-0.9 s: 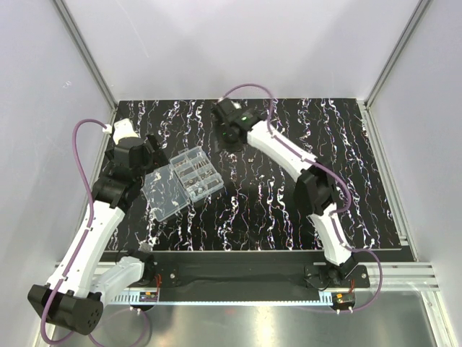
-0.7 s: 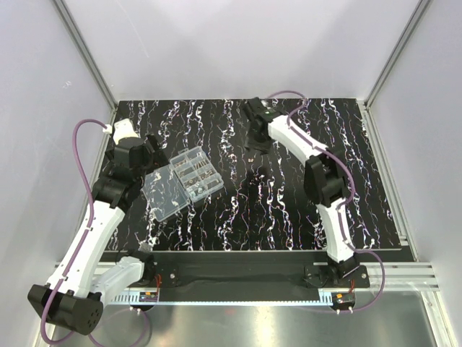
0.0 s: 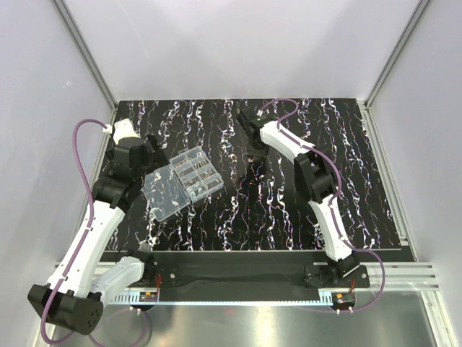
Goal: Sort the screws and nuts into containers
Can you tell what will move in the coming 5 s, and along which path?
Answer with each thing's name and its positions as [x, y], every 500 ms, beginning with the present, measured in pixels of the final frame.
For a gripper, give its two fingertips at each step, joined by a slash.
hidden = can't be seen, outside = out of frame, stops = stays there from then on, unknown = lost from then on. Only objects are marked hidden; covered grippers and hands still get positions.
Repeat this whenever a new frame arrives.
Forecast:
small metal nut: [252, 160] [252, 160] [253, 159] [255, 157] hidden hidden hidden [209, 173] stops
robot's right gripper: [253, 158]/[261, 160] [252, 158]/[259, 160] [255, 160]/[256, 160] [255, 158]/[255, 158] [205, 172]/[206, 172] [210, 182]/[211, 182] [207, 183]/[215, 180] [227, 158]/[238, 157] [244, 160]/[254, 157] [247, 161]/[254, 159] [249, 161]/[249, 161]

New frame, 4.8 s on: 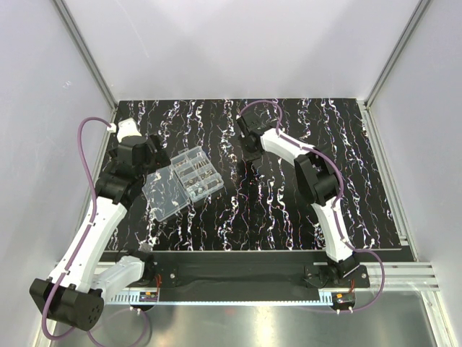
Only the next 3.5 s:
small metal nut: [251, 160] hidden hidden hidden hidden [211, 173] stops
robot's left gripper: [137, 163]/[163, 153] [137, 163]/[163, 153] [137, 163]/[163, 153] [137, 163]/[163, 153] [137, 163]/[163, 153] [139, 162]/[165, 153] [145, 161]/[171, 153] [151, 178]/[173, 172]
robot's right gripper: [248, 161]/[251, 160] [242, 162]/[242, 162] [209, 175]/[209, 175] [212, 178]/[212, 178] [209, 182]/[218, 178] [236, 139]/[259, 136] [293, 147]/[317, 152] [298, 176]/[319, 182]

